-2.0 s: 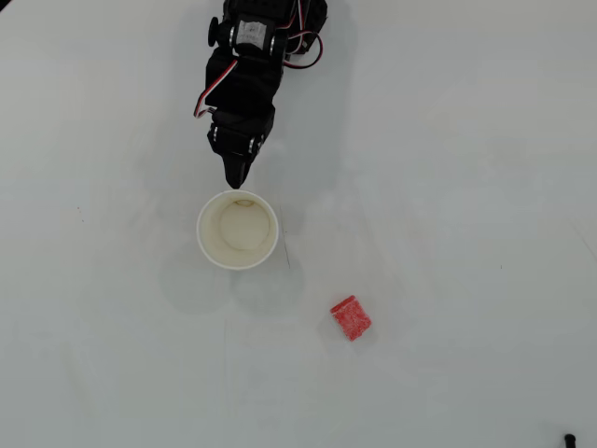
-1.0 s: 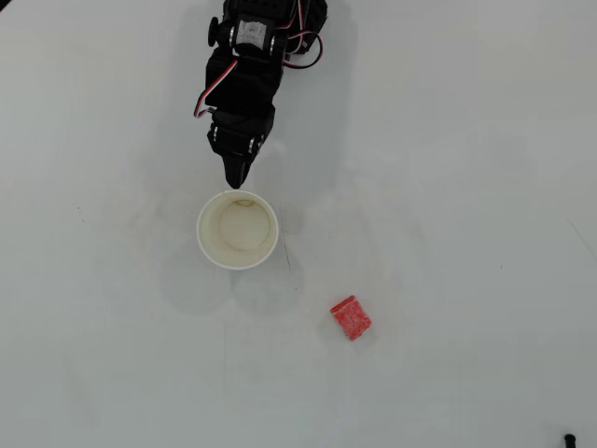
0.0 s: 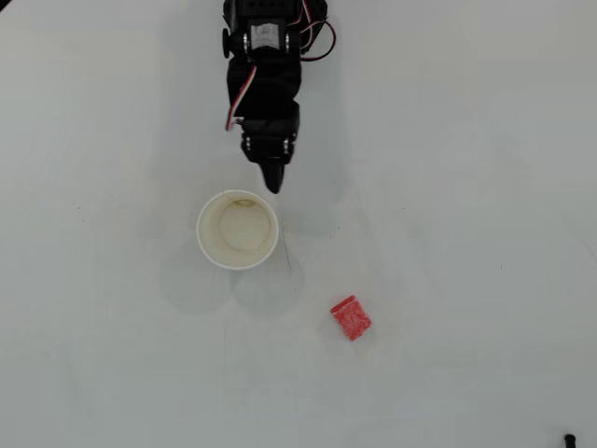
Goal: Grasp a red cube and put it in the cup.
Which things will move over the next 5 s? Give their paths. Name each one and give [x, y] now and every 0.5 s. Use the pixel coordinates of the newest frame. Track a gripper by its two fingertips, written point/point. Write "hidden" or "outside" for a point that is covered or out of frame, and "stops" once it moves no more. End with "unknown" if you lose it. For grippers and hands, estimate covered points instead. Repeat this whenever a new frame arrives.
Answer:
black gripper: [274, 191]/[276, 193] [340, 180]/[341, 181] [355, 163]/[360, 165] [342, 192]/[350, 192] [331, 223]/[340, 221] [324, 261]/[333, 259] [315, 284]/[336, 280] [326, 287]/[370, 279] [314, 294]/[364, 284] [304, 303]/[353, 297] [330, 313]/[378, 299]

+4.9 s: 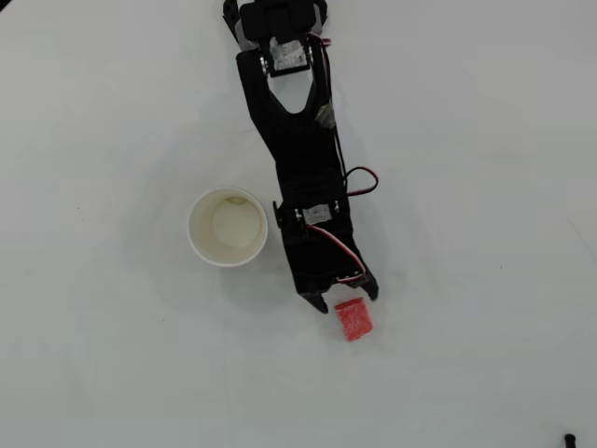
black gripper: [326, 313]/[374, 300] [344, 314]/[392, 297] [340, 319]/[386, 301] [323, 326]/[370, 310] [317, 327]/[363, 312] [322, 324]/[368, 309] [323, 323]/[369, 308] [329, 322]/[374, 307] [335, 324]/[379, 307] [332, 331]/[376, 315] [330, 336]/[369, 322]

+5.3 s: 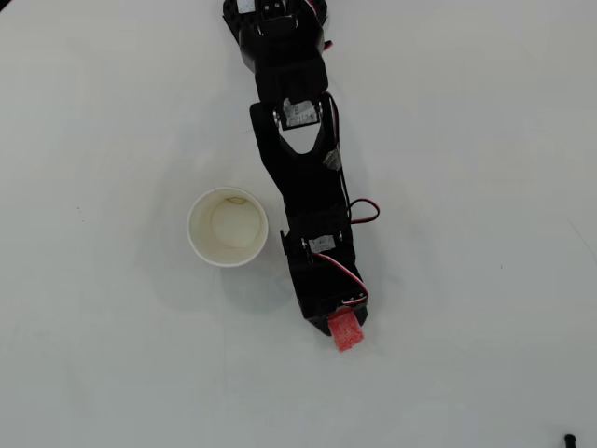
red cube: [345, 329] [336, 318] [321, 296] [291, 279] [268, 268] [252, 260] [237, 253] [221, 245] [232, 232] [237, 227] [237, 227]
black gripper: [330, 335]/[361, 325] [320, 324]/[354, 316] [305, 302]/[341, 296] [273, 284]/[312, 282] [250, 272]/[289, 274] [234, 263]/[273, 267] [219, 254]/[258, 261] [203, 245]/[243, 255] [205, 243]/[259, 253] [197, 229]/[252, 249] [193, 211]/[228, 234]

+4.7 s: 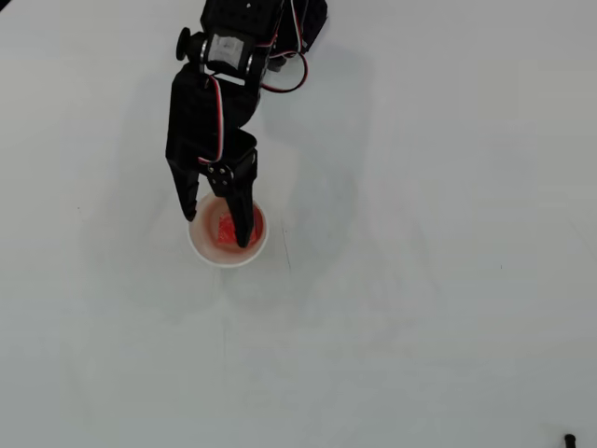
red cube: [237, 227] [237, 227] [237, 227] [237, 227] [237, 227] [244, 233] [246, 235] stops
white paper cup: [228, 227] [228, 227] [228, 227] [228, 227] [228, 227] [236, 233] [239, 235] stops
black gripper: [190, 220]/[243, 246] [195, 204]/[217, 225] [188, 198]/[198, 213] [182, 202]/[184, 206] [183, 193]/[185, 195] [207, 197]/[207, 199] [227, 197]/[228, 198] [243, 195]/[244, 197] [249, 194]/[250, 196] [247, 193]/[248, 194] [244, 191]/[246, 193]

